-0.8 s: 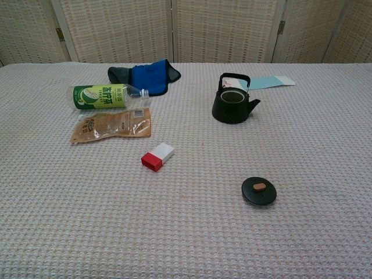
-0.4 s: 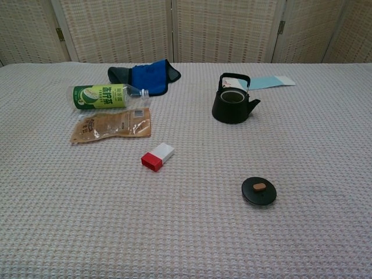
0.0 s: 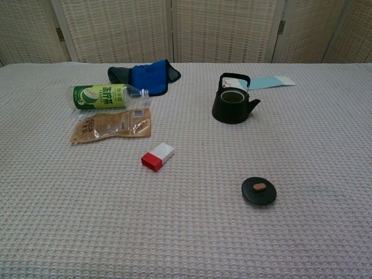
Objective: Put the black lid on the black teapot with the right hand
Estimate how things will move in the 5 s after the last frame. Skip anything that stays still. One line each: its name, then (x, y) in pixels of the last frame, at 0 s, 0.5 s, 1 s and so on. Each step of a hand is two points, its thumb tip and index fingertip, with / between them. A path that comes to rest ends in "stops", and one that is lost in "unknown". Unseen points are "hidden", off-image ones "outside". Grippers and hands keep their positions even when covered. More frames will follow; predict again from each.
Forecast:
black lid with brown knob: (259, 191) (259, 191) (259, 191) (259, 191) (260, 192) (263, 193) (266, 193) (266, 170) (257, 122) (242, 94) (239, 90)
right hand: outside (371, 201)/(341, 148) (305, 210)/(255, 155) (286, 214)/(239, 165) (279, 213)/(241, 176) (275, 212)/(244, 183) (275, 209)/(248, 182) (273, 186)/(249, 159) (261, 135)/(243, 113) (245, 103)/(231, 85) (241, 99)/(228, 82)

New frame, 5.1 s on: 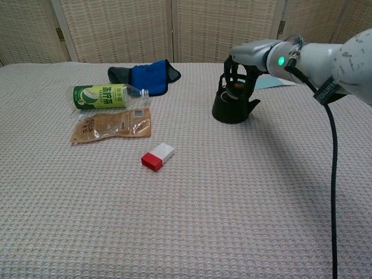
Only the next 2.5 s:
right hand: (240, 98)/(227, 81) (240, 100)/(222, 76) (247, 106)/(224, 81) (247, 112)/(224, 88) (257, 98)/(235, 70) (364, 88)/(347, 52)

